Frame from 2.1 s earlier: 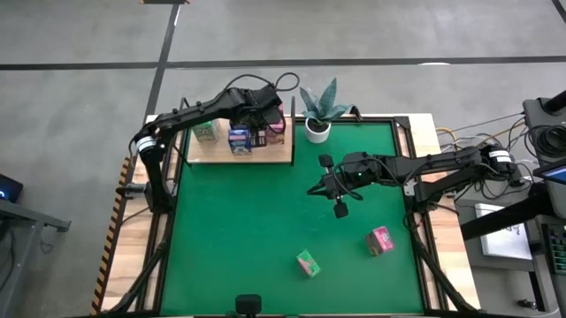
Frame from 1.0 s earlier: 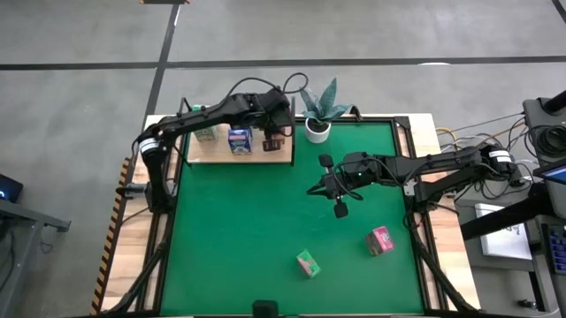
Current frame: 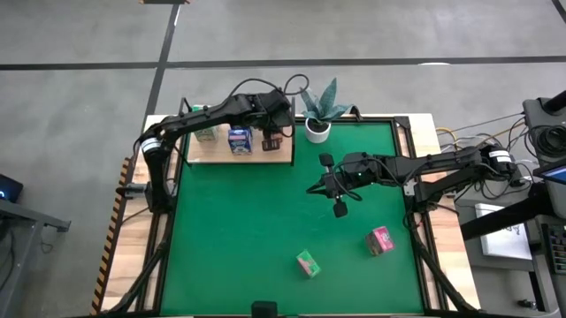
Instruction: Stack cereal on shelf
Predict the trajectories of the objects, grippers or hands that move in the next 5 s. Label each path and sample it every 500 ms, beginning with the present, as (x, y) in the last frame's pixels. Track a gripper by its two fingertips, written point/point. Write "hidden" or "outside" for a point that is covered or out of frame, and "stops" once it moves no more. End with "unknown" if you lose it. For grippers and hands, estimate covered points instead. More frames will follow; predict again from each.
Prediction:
robot's left gripper: (278, 125)/(278, 125) (265, 120)/(265, 120) (258, 122)/(258, 122) (261, 120)/(261, 120) (262, 120)/(262, 120) (262, 120)/(262, 120) (263, 120)/(263, 120) (263, 120)/(263, 120) (269, 130)/(269, 130) (280, 183)/(280, 183) (291, 237)/(291, 237)

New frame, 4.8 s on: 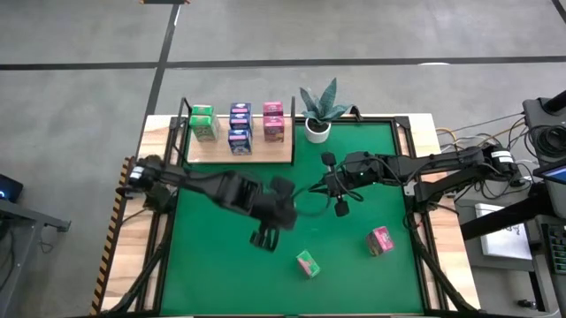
robot's left gripper: (288, 217)/(288, 217) (298, 249)/(298, 249) (303, 256)/(298, 262) (309, 254)/(297, 268) (312, 256)/(301, 268) (314, 257)/(303, 269) (313, 259)/(302, 270) (312, 259)/(302, 270) (313, 259)/(302, 270) (312, 260)/(304, 269) (304, 259)/(298, 266)

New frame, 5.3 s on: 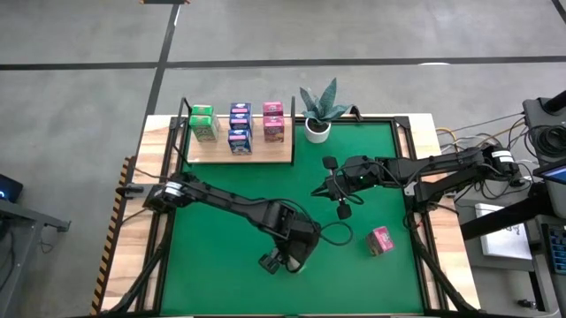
green cereal box: (296, 260) (273, 232) (245, 194) (216, 156) (206, 142) stops
robot's left gripper: (296, 254)/(290, 261) (275, 227)/(269, 235) (229, 180)/(228, 190) (202, 146)/(204, 155) (204, 140)/(206, 148) (205, 141)/(207, 149) (206, 141)/(208, 149) (204, 137)/(206, 148) (203, 134)/(206, 147) (204, 131)/(207, 143) (206, 155)/(206, 157)

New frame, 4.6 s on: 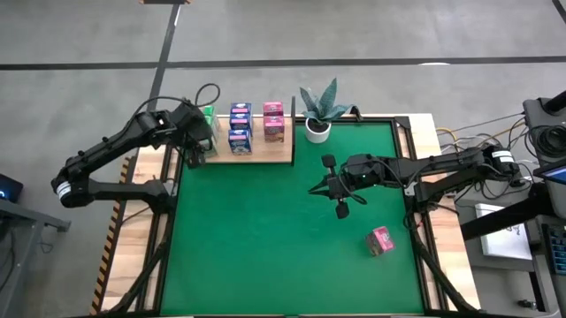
robot's left gripper: (202, 136)/(205, 146) (205, 154)/(205, 154) (196, 149)/(196, 149) (212, 163)/(212, 163) (213, 147)/(213, 147) (210, 143)/(210, 143) (210, 140)/(210, 140) (207, 147)/(207, 147) stops

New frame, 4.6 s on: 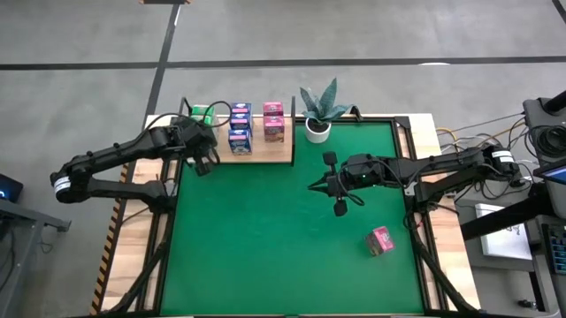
robot's left gripper: (207, 146)/(207, 146) (207, 143)/(207, 143) (214, 145)/(214, 145) (249, 160)/(249, 160) (258, 174)/(258, 174) stops
robot's right gripper: (307, 188)/(307, 188) (307, 188)/(307, 188) (307, 188)/(307, 188) (308, 201)/(308, 201) (331, 218)/(331, 218) (374, 229)/(375, 228) (378, 238)/(391, 230) stops

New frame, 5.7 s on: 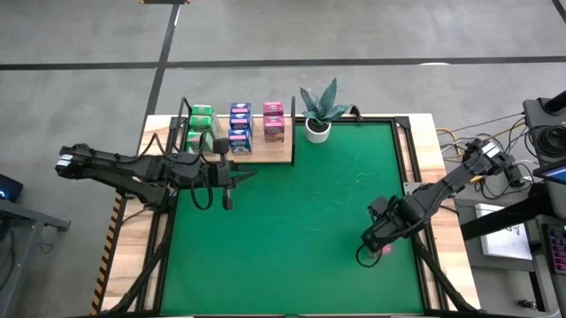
pink cereal box: (378, 244) (379, 244) (379, 244) hidden hidden (356, 237) (307, 211) (287, 178) (272, 157) (274, 147) (274, 145)
robot's left gripper: (257, 171)/(257, 171) (257, 171)/(257, 171) (257, 171)/(257, 171) (257, 171)/(257, 171) (257, 171)/(257, 171) (258, 171)/(258, 171) (257, 169)/(257, 169) (249, 161)/(249, 161) (242, 156)/(242, 156) stops
robot's right gripper: (379, 239)/(392, 229) (375, 242)/(388, 232) (375, 242)/(389, 232) (374, 244)/(384, 236) (373, 242)/(382, 236) (356, 235)/(363, 228) (316, 212)/(319, 203) (297, 180)/(299, 169) (275, 161)/(275, 150) (273, 153)/(271, 143) (273, 150)/(271, 139)

